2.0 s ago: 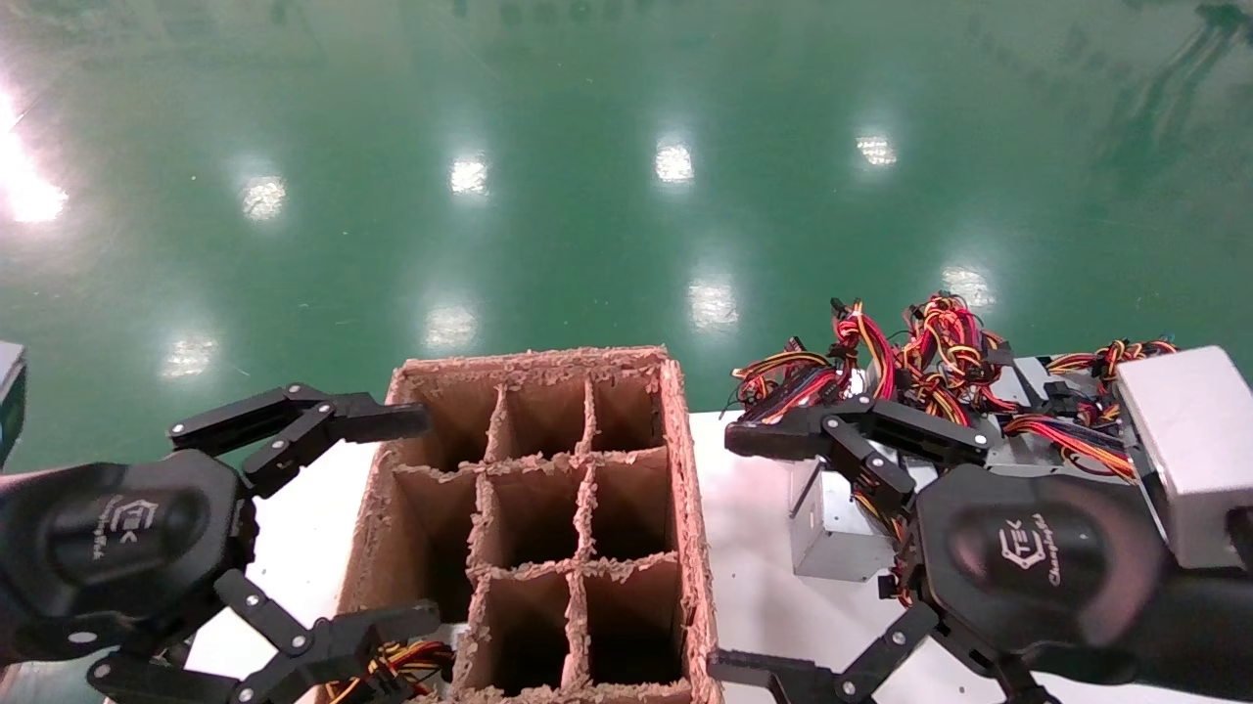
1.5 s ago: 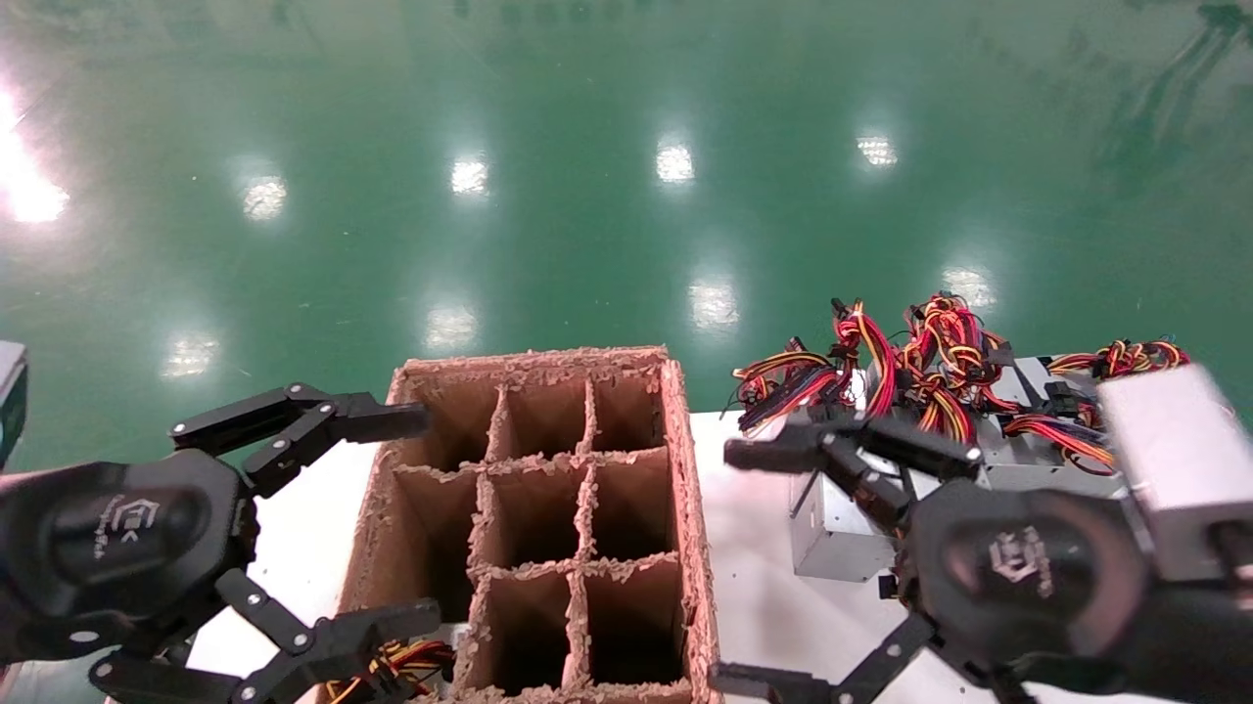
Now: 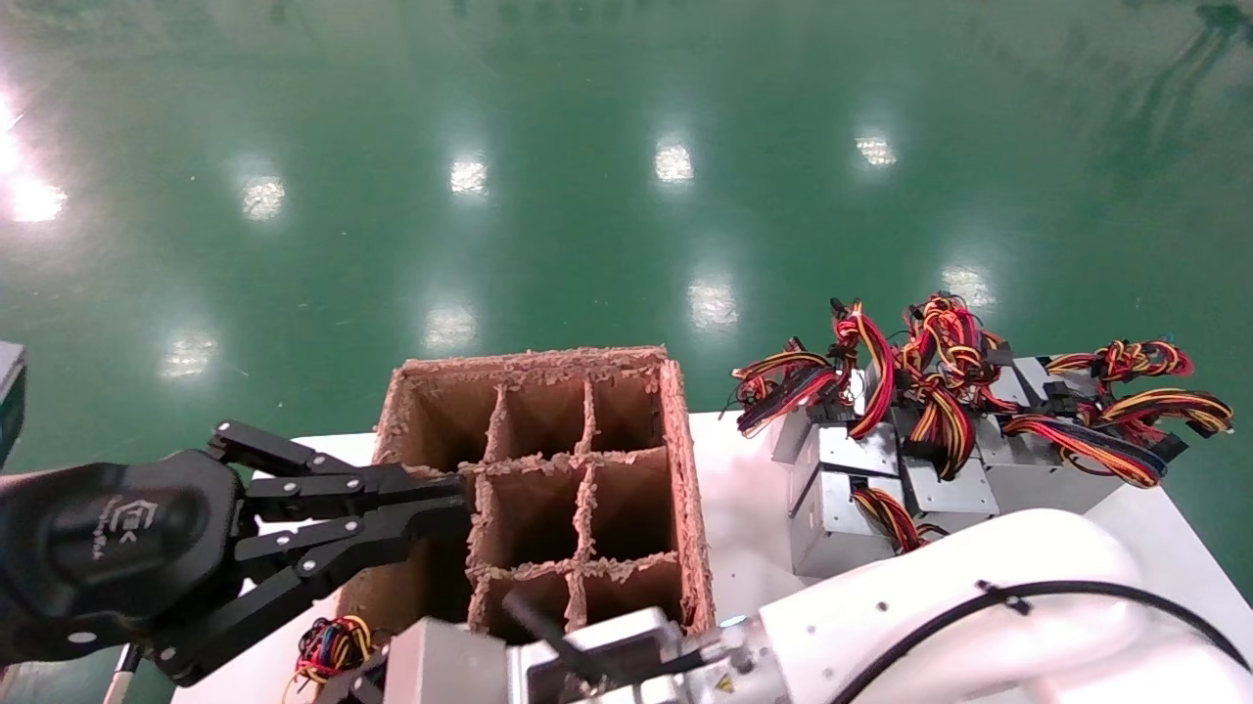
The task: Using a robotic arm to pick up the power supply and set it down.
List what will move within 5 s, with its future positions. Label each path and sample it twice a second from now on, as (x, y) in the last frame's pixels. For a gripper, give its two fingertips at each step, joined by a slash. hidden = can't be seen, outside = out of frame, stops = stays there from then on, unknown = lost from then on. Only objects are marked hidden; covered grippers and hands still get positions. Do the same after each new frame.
grey power supply with coloured cables: hidden hidden hidden hidden hidden hidden hidden (642, 469) (945, 373) (1096, 435) (1155, 555)
robot's right gripper: outside outside outside outside outside outside (350, 631)/(357, 578) (771, 327)/(768, 301) (1099, 185)/(1103, 173) (1240, 282)/(1250, 276) outside

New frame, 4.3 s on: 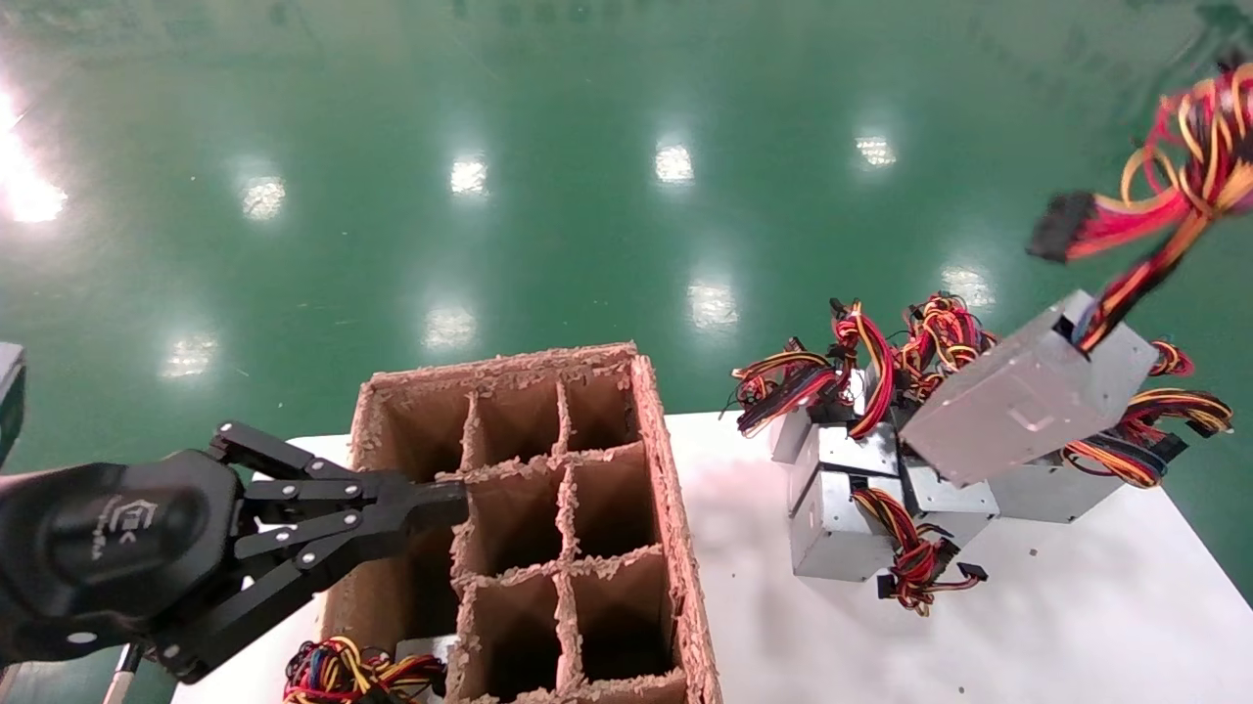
grey power supply with coloured cables: (1053, 360) (1159, 548) (1148, 567) (1100, 544) (1050, 505) (1034, 488) (1022, 485) stops
robot's right gripper: (1202, 217)/(1210, 209) outside outside (1181, 434)/(1192, 432) (1129, 401)/(1139, 400) (1086, 388)/(1096, 387) (1049, 382)/(1058, 381) (1040, 372)/(1058, 369) (971, 280)/(1017, 256) (881, 298)/(945, 241) (810, 373)/(864, 290)

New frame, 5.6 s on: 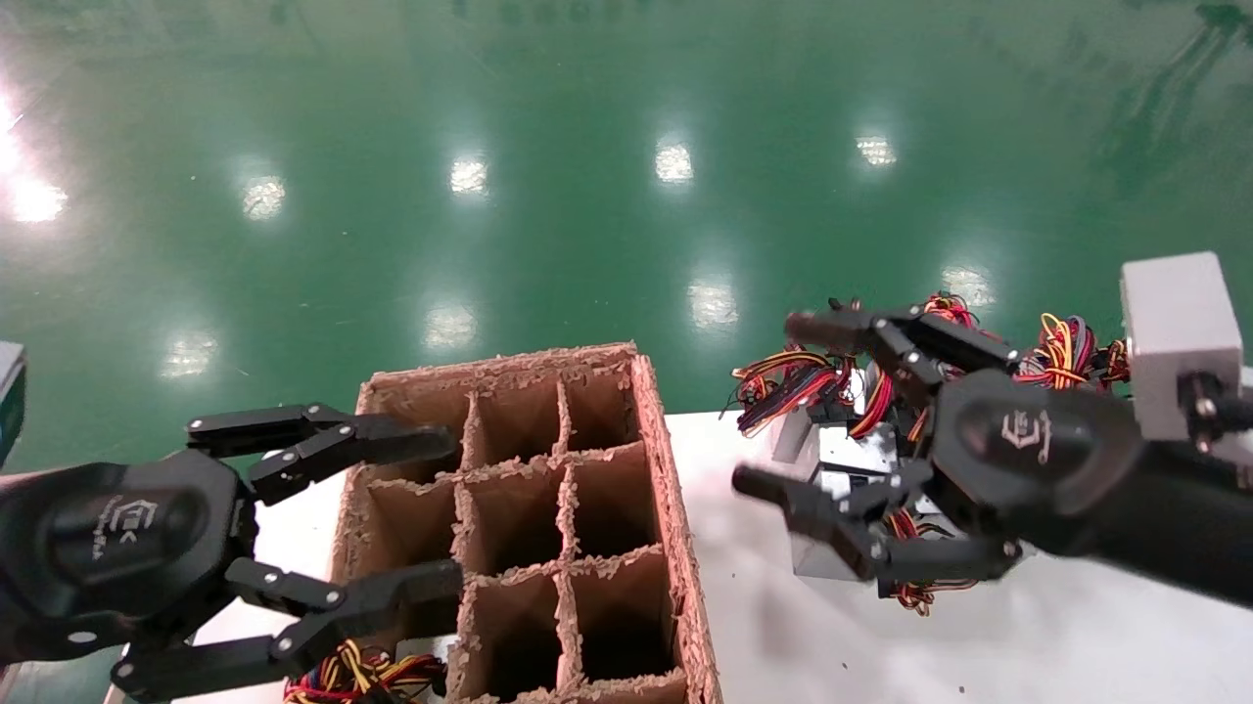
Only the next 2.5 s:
robot's left gripper: (394, 574)/(391, 490) (376, 614)/(373, 465) (366, 630)/(364, 457) stops
robot's right gripper: (750, 509)/(781, 385) (735, 677)/(739, 497) outside/(733, 527) outside/(735, 517) stops

